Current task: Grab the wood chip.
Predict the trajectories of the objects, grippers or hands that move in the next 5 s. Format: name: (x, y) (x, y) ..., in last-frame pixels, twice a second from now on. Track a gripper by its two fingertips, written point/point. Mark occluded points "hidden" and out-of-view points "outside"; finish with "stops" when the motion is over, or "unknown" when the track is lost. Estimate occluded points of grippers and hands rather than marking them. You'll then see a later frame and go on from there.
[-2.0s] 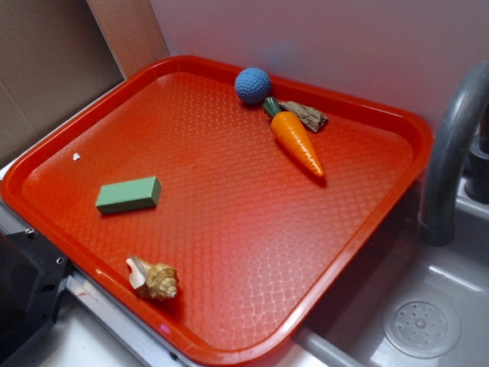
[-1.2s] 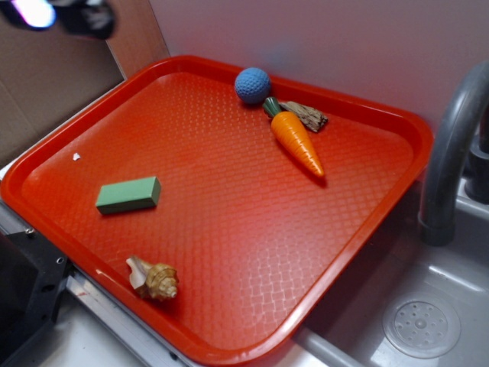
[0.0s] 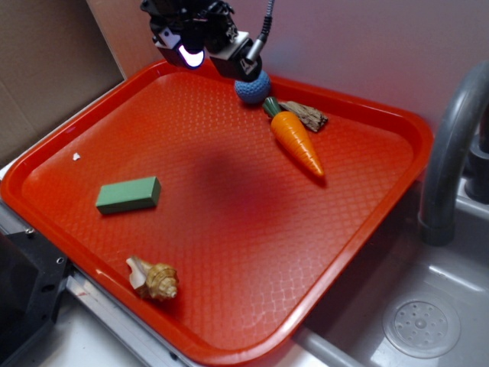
brown wood chip: (305, 115) (305, 115) (307, 114) (308, 112) (308, 111) (308, 111) (308, 111) (306, 112) (265, 135) (263, 134) (259, 129)
orange toy carrot: (294, 138) (290, 142) (266, 164) (243, 186) (187, 204) (162, 208) (166, 203) (207, 187) (277, 162) (313, 158) (363, 139)
tan spiral seashell: (154, 279) (154, 279) (154, 279) (154, 279) (154, 279) (155, 277) (164, 269) (167, 263) (167, 270) stops
robot's right gripper: (214, 58)/(258, 66) (272, 78)/(321, 87) (312, 103)/(362, 115) (293, 124)/(342, 137) (269, 125)/(323, 129) (272, 89)/(326, 75) (262, 100)/(314, 86) (262, 106)/(313, 96) (222, 125)/(274, 114) (219, 109)/(271, 95) (247, 108)/(298, 92)

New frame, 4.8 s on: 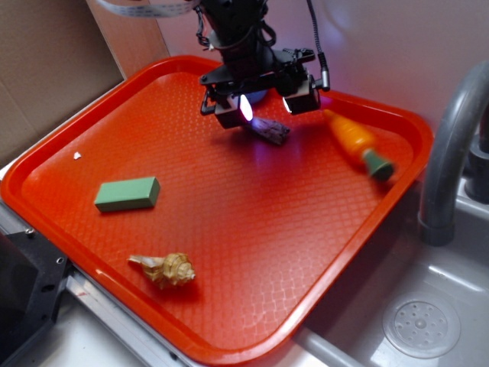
brown wood chip: (267, 130) (250, 128) (247, 132) (245, 135) (234, 146) (235, 148) stops
orange toy carrot: (358, 144) (368, 134) stops
robot's right gripper: (241, 108)/(293, 94) (234, 127)/(286, 114) (210, 139)/(262, 127) (229, 125)/(274, 115) (235, 126)/(264, 119) (223, 73)/(239, 72) outside (204, 54)/(245, 55) (205, 118)/(254, 120) (222, 135)/(271, 134) (232, 140)/(270, 140)

